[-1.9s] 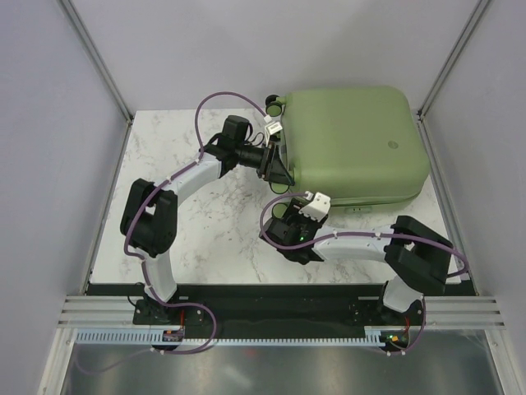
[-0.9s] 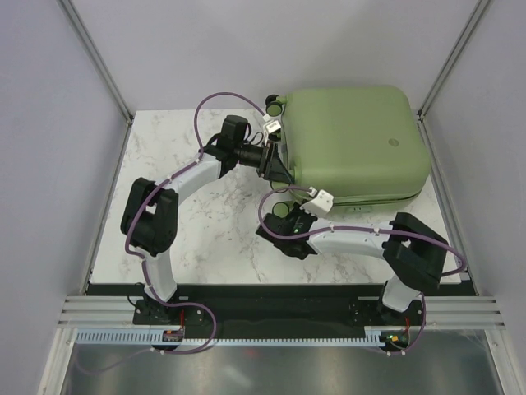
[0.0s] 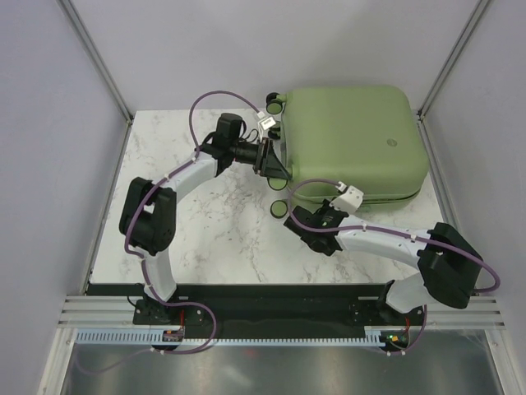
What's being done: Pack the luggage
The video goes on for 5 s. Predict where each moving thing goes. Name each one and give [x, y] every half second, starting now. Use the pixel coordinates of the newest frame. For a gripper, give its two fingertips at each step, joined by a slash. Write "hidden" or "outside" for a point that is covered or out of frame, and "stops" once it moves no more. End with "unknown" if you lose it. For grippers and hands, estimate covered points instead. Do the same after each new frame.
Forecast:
green hard-shell suitcase: [352, 147] [343, 147] [327, 146] [316, 144] [312, 143] [313, 141] [315, 141] [315, 141] [315, 141] [313, 141] [300, 144]
robot's left gripper: [285, 173]/[288, 176] [272, 167]/[274, 169] [253, 162]/[257, 163] [236, 159]/[240, 158] [235, 158]/[239, 157] [223, 149]/[229, 148] [214, 134]/[219, 134] [253, 179]/[258, 179] [259, 191]/[279, 194] [255, 187]/[279, 185] [231, 185]/[254, 178]
robot's right gripper: [335, 211]/[335, 211] [350, 213]/[350, 213] [354, 214]/[354, 214] [354, 212]/[354, 212] [359, 212]/[359, 212] [379, 205]/[379, 205] [402, 204]/[402, 204] [421, 158]/[428, 163] [421, 147]/[436, 161] [381, 147]/[394, 158] [360, 160]/[371, 167]

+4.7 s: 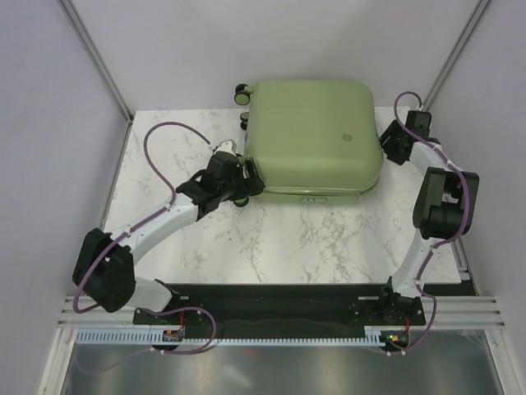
green hard-shell suitcase: [311, 141] [289, 147] [287, 160] [318, 170] [318, 165] [307, 158] [302, 155] stops
robot's left gripper: [239, 190]/[262, 185] [224, 190]/[247, 184] [216, 200]/[238, 192] [244, 188]/[262, 186] [244, 202]/[258, 206] [249, 220]/[258, 226] [260, 221]/[269, 228] [262, 216]/[272, 223] [270, 222]/[270, 222] [266, 220]/[266, 220] [260, 219]/[260, 219]
robot's right gripper: [374, 147]/[387, 157] [346, 177]/[349, 178] [339, 210]/[342, 211] [355, 241]/[357, 243] [338, 227]/[340, 230] [331, 219]/[333, 221] [330, 219]/[332, 221] [330, 219]/[332, 221] [329, 217]/[335, 224] [333, 216]/[356, 232] [385, 149]/[411, 171]

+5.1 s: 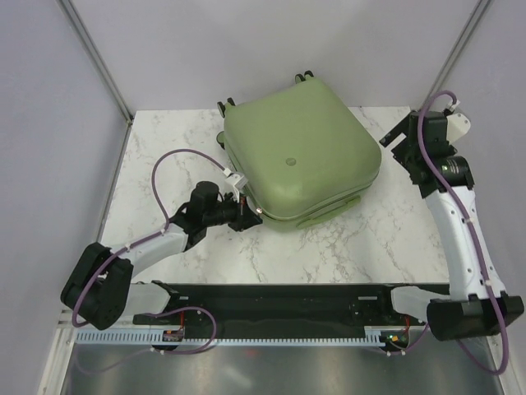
green hard-shell suitcase: [298, 154] [298, 157] [297, 160] [293, 164] [291, 166] [291, 166] [291, 166] [289, 164] [287, 164] [284, 166] [277, 164]
robot's left gripper: [260, 219]/[260, 219] [255, 219]/[255, 219] [263, 236]/[263, 236] [262, 243]/[262, 243] [253, 237]/[253, 237] [254, 237]/[254, 237] [254, 237]/[254, 237] [256, 234]/[256, 234] [258, 238]/[258, 238] [264, 244]/[264, 244] [282, 252]/[282, 252]
robot's right gripper: [390, 139]/[414, 161] [379, 140]/[396, 160] [373, 156]/[387, 175] [377, 166]/[392, 186] [375, 193]/[392, 213] [356, 223]/[370, 243] [340, 217]/[353, 236] [340, 215]/[340, 215] [342, 214]/[342, 214] [343, 213]/[343, 213] [337, 212]/[337, 212]

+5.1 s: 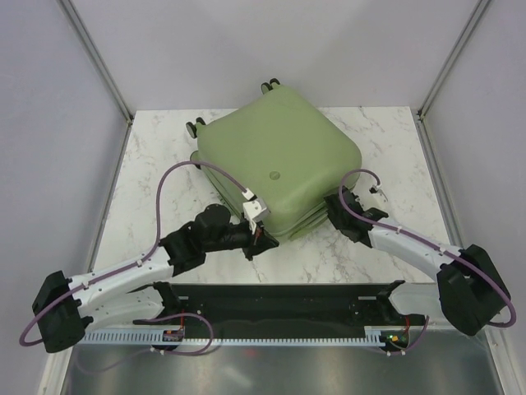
green hard-shell suitcase: [275, 163] [273, 161] [272, 160] [272, 160] [272, 160] [266, 168] [269, 169] [270, 169] [266, 162] [256, 155] [240, 151]
robot's left gripper: [279, 243]/[279, 243] [242, 221]/[252, 231] [231, 221]/[244, 231] [239, 227]/[250, 237] [245, 233]/[245, 233] [258, 249]/[258, 249] [266, 251]/[266, 251] [279, 252]/[279, 252] [273, 244]/[273, 244] [245, 227]/[245, 227] [217, 218]/[217, 218]
robot's right gripper: [332, 213]/[332, 213] [324, 213]/[324, 213] [324, 213]/[324, 213] [324, 213]/[324, 213] [324, 213]/[324, 213] [329, 210]/[329, 210] [332, 208]/[332, 208] [336, 203]/[336, 203] [333, 201]/[333, 201] [316, 201]/[316, 201] [292, 198]/[292, 198]

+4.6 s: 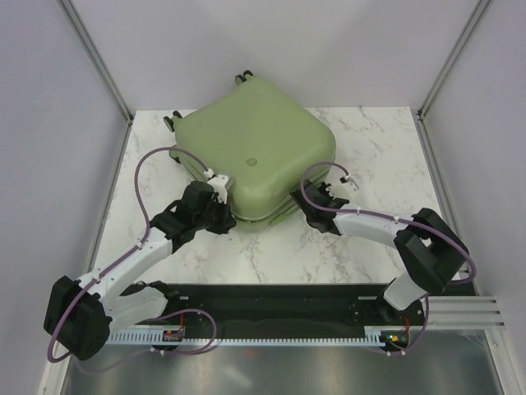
green hard-shell suitcase: [253, 153] [237, 152] [229, 156] [223, 159] [219, 163] [219, 165] [219, 165] [219, 165] [217, 168] [231, 173] [250, 178]
robot's left gripper: [235, 222]/[235, 222] [216, 219]/[216, 219] [220, 228]/[220, 228] [230, 235]/[231, 235] [226, 240]/[243, 243] [204, 218]/[228, 216] [151, 209]/[175, 191] [153, 227]/[169, 205] [151, 220]/[165, 199] [150, 199]/[164, 184] [175, 169]/[192, 160]
robot's right gripper: [308, 199]/[308, 199] [290, 199]/[290, 199] [287, 199]/[287, 199] [288, 194]/[288, 194] [270, 214]/[289, 225] [309, 177]/[337, 185] [320, 100]/[343, 110] [280, 125]/[296, 133] [272, 144]/[286, 152] [285, 165]/[301, 170] [311, 197]/[332, 200]

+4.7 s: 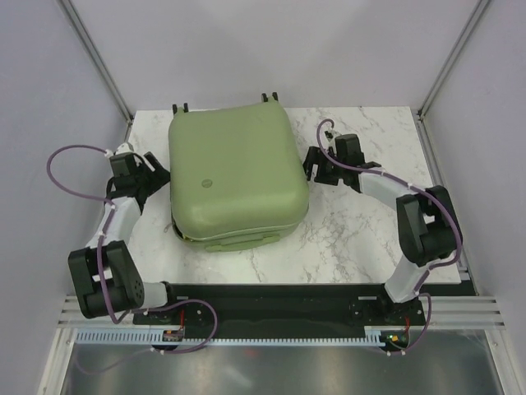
green hard-shell suitcase: [238, 175] [261, 181] [284, 186] [302, 191] [302, 191] [302, 191] [308, 187] [326, 176] [335, 171] [338, 170] [339, 170]
robot's left gripper: [156, 187]/[172, 175] [195, 164]/[212, 157] [230, 167]/[245, 162] [216, 160]/[230, 156] [212, 169]/[227, 166] [211, 174]/[227, 174] [222, 176]/[232, 180] [237, 173]/[244, 178] [246, 171]/[252, 176] [249, 172]/[254, 177] [258, 175]/[260, 181]
robot's right gripper: [293, 177]/[311, 180] [328, 211]/[351, 217] [363, 175]/[392, 185] [359, 125]/[383, 138] [357, 121]/[379, 133] [365, 126]/[375, 131] [367, 125]/[380, 131] [398, 121]/[410, 128] [407, 117]/[418, 125] stops

